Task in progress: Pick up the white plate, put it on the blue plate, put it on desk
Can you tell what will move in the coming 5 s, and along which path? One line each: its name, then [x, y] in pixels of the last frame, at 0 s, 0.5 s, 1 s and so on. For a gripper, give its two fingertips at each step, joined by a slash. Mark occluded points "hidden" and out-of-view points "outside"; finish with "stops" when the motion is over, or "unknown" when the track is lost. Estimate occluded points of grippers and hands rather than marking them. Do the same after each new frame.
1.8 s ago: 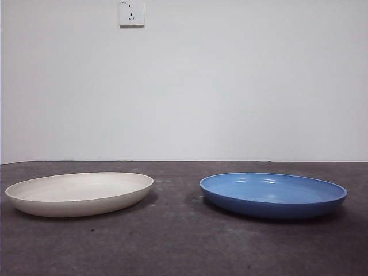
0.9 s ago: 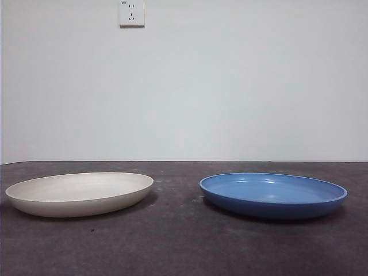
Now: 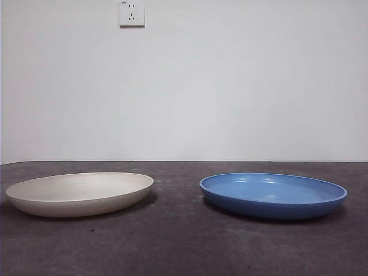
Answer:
white plate: [79, 194] [79, 194] [79, 194] [79, 194] [79, 194] [79, 194] [79, 194] [79, 194] [83, 188] [121, 127] [184, 112]
left gripper: outside [9, 6]/[0, 24] [17, 22]/[0, 39] [36, 64]/[0, 80] [47, 126]/[0, 139] [52, 167]/[3, 179] [47, 185]/[3, 194] [28, 194]/[9, 193] [30, 179]/[15, 175] [68, 120]/[55, 117] [128, 109]/[117, 107]

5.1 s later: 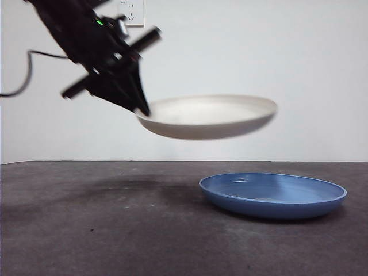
white plate: [206, 117] [255, 148] [270, 173] [271, 184] stops
left gripper: [148, 114]/[137, 113] [193, 143]/[184, 142] [206, 166]/[198, 164] [218, 168]/[199, 172] [224, 161]/[200, 169] [215, 109]/[186, 122] [176, 38]/[145, 45] [133, 0]/[103, 11] [112, 0]/[84, 19] stops

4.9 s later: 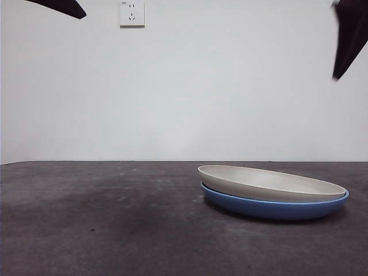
white plate: [271, 186] [271, 186] [271, 186] [271, 186] [271, 186] [271, 186] [267, 180] [246, 139] [204, 145] [171, 161] [172, 184]
blue plate: [274, 197] [274, 197] [274, 197] [274, 197] [274, 197] [274, 197] [271, 190] [249, 150] [207, 157] [175, 173] [174, 195]
right gripper: [335, 79]/[367, 94] [314, 143]/[361, 155] [311, 172]/[349, 179] [315, 187]/[340, 189] [322, 191]/[336, 190] [324, 192]/[335, 190] [319, 168]/[330, 167] [299, 132]/[310, 130] [261, 140]/[271, 139] [231, 158]/[240, 158] [229, 183]/[242, 185]

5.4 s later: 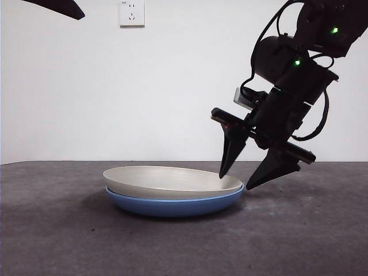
right gripper: [221, 178]/[248, 189] [231, 116]/[262, 131] [266, 42]/[296, 63] [324, 0]/[347, 24] [329, 0]/[352, 21] [333, 0]/[342, 5] [334, 0]/[340, 1] stops

